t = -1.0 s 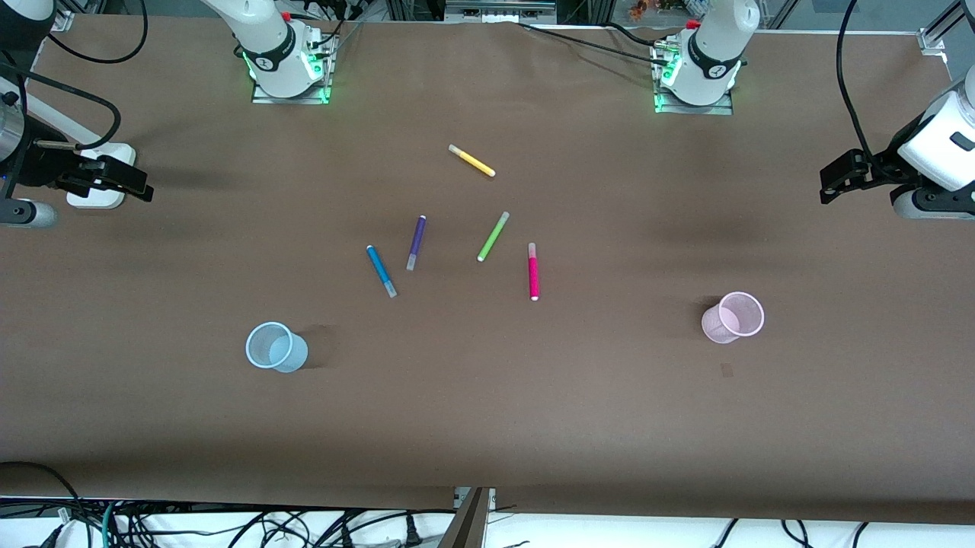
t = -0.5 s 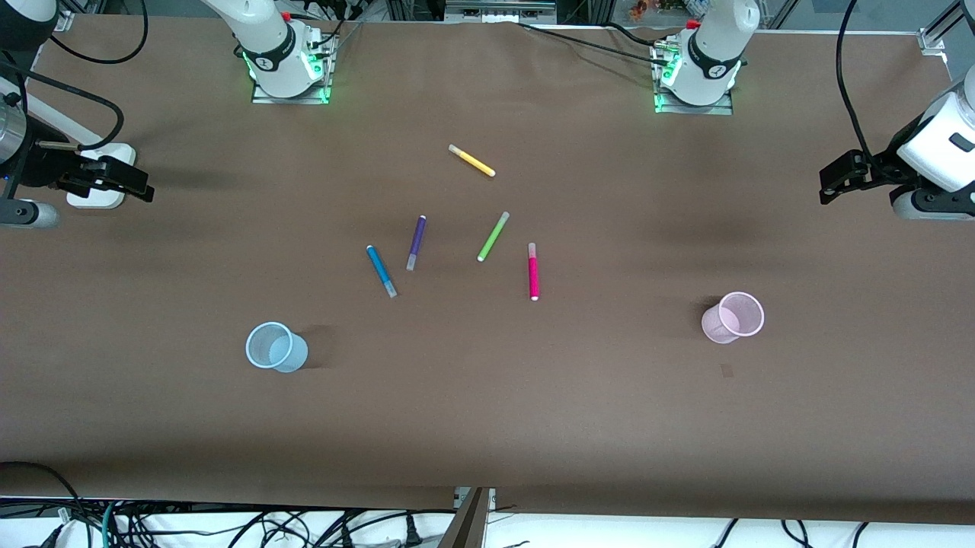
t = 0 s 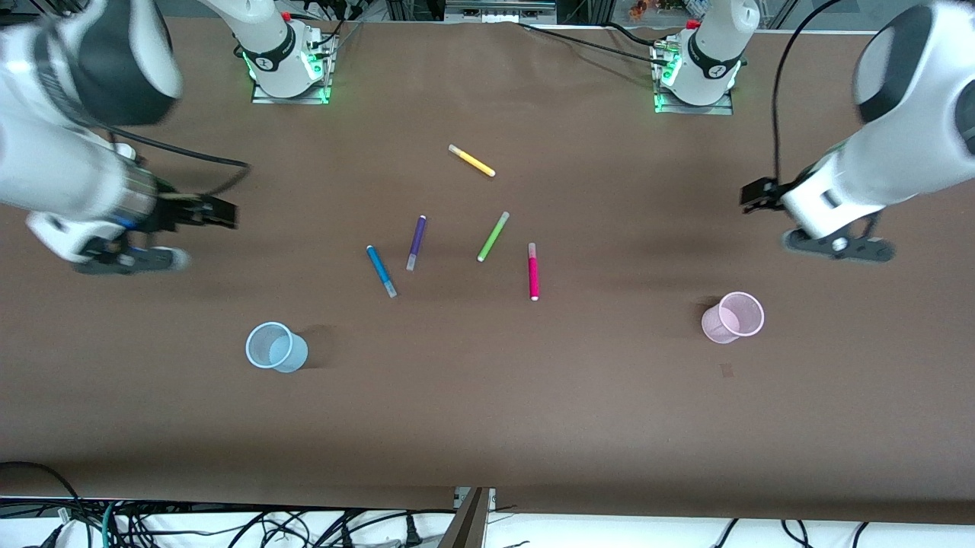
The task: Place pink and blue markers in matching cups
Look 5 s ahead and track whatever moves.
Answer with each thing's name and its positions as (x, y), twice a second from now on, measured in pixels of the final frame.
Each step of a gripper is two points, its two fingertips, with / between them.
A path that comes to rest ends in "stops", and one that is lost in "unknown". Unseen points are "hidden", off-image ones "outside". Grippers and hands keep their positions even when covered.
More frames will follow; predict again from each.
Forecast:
blue marker: (381, 271) (381, 271) (381, 271) (381, 271) (381, 271) hidden (304, 331) (278, 344) stops
pink marker: (533, 271) (533, 271) (533, 271) (533, 271) (533, 272) (544, 276) (603, 277) (708, 276) (765, 306) (740, 314) (740, 314)
robot's left gripper: (749, 208)/(806, 216) (631, 251)/(679, 262) (541, 255)/(582, 265) (521, 241)/(558, 251) (523, 247)/(549, 254) (536, 252)/(543, 254) (606, 244)/(613, 247) (732, 239)/(741, 243) (811, 266)/(818, 272) (787, 277)/(801, 291) (758, 263)/(801, 294)
robot's right gripper: (175, 226)/(229, 223) (303, 281)/(348, 271) (353, 297)/(392, 286) (366, 296)/(396, 286) (383, 293)/(390, 290) (366, 317)/(373, 312) (308, 341)/(313, 334) (296, 350)/(299, 342) (284, 356)/(286, 347) (278, 361)/(286, 337) (245, 339)/(281, 312)

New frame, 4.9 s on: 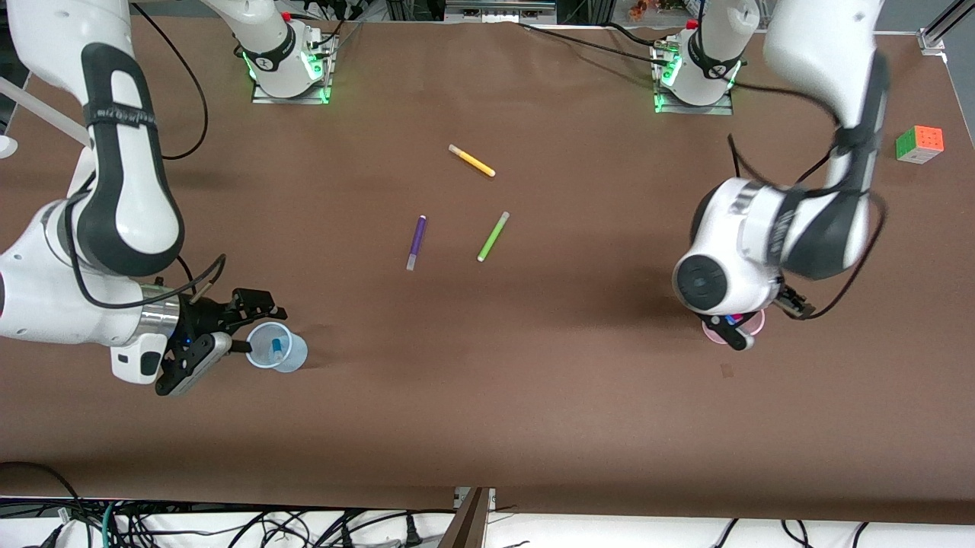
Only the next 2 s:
robot's left gripper: (760, 267)/(801, 298) (780, 249)/(836, 273) (820, 234)/(886, 245) (817, 209)/(879, 209) (812, 207)/(875, 207)
robot's right gripper: (250, 346)/(283, 315) (217, 290)/(268, 285) (128, 217)/(183, 221) (94, 171)/(151, 179) (96, 174)/(154, 179)

